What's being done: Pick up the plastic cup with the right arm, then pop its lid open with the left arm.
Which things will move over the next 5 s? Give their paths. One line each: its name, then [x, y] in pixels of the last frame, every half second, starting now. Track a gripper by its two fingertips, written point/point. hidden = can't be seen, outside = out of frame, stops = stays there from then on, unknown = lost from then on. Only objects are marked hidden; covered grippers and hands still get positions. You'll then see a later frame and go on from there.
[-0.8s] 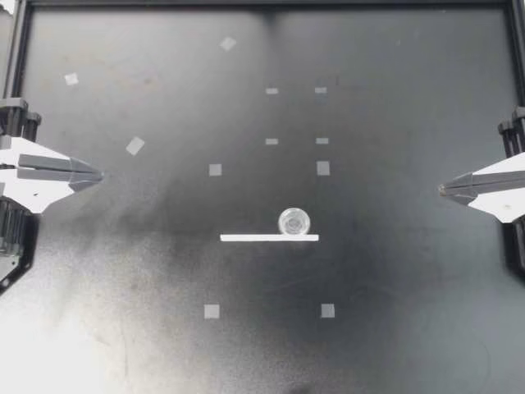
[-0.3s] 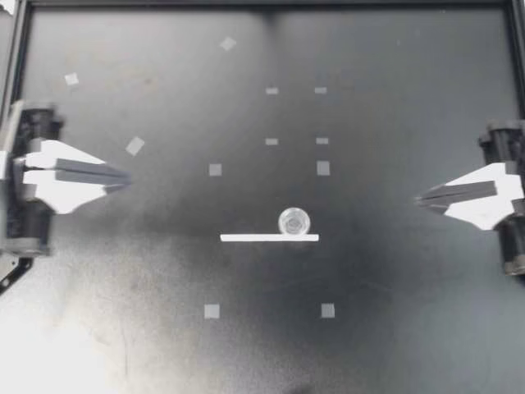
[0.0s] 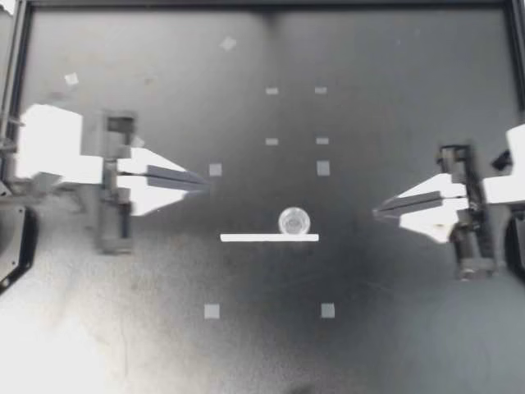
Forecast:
clear plastic cup: [294, 222] [294, 222] [294, 222] [294, 222] [294, 222] [297, 224] [296, 227] [293, 228] [293, 228] [294, 215] [314, 217]
clear plastic lid: [294, 222] [294, 222] [294, 222] [294, 222] [294, 222] [296, 223] [290, 225] [286, 227] [287, 227] [290, 215] [313, 216]
robot's left gripper: [189, 183]/[189, 183] [257, 205]/[257, 205] [268, 210]/[268, 210] [274, 213]/[274, 213] [279, 215]/[279, 215] [280, 217]/[280, 217] [279, 219]/[279, 219] [279, 218]/[279, 218] [271, 215]/[271, 215] [239, 222]/[239, 223] [262, 229]/[250, 227]
robot's right gripper: [388, 210]/[388, 205] [346, 256]/[346, 209] [308, 246]/[317, 204] [308, 248]/[317, 206] [298, 249]/[307, 207] [296, 248]/[306, 207] [297, 248]/[307, 208] [295, 245]/[300, 217] [295, 242]/[299, 220] [290, 229]/[291, 211] [332, 226]/[329, 206]

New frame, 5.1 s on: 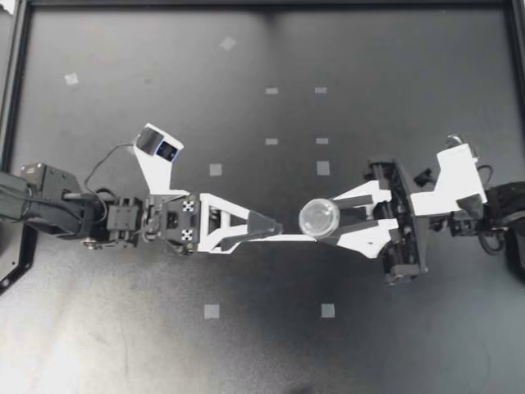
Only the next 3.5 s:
clear plastic cup: [319, 218] [315, 221] [317, 225] [323, 228] stops
clear plastic lid: [318, 217] [315, 213] [298, 193] [272, 162] [262, 150] stops
robot's left gripper: [270, 228]/[257, 224] [281, 227]/[269, 224] [254, 177]/[218, 190] [241, 174]/[235, 240] stops
robot's right gripper: [326, 231]/[323, 211] [313, 238]/[309, 219] [316, 242]/[313, 224] [325, 240]/[320, 220] [323, 247]/[318, 228] stops

